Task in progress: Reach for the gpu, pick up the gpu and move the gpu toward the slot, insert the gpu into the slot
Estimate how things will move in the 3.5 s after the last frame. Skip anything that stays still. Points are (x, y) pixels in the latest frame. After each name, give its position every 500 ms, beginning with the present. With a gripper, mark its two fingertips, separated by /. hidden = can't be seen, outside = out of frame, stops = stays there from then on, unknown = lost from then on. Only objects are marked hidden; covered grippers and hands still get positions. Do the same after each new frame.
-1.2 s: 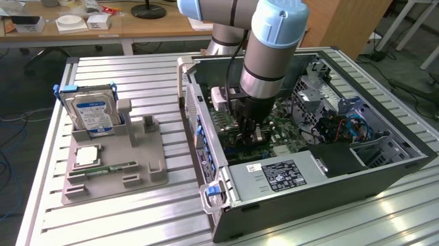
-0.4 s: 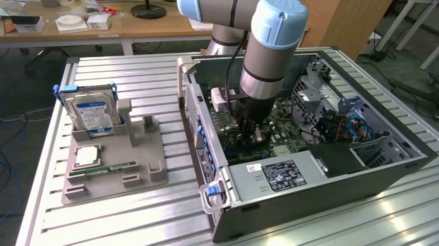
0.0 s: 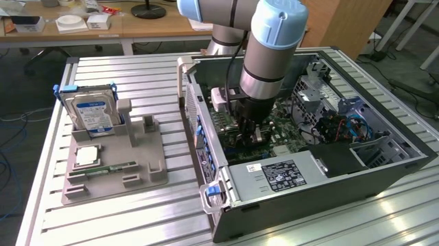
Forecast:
gripper: (240, 142)/(242, 148) (240, 142)/(242, 148) (240, 141)/(242, 148) (241, 136)/(244, 144) (242, 132)/(245, 140) (244, 133)/(245, 135) stops

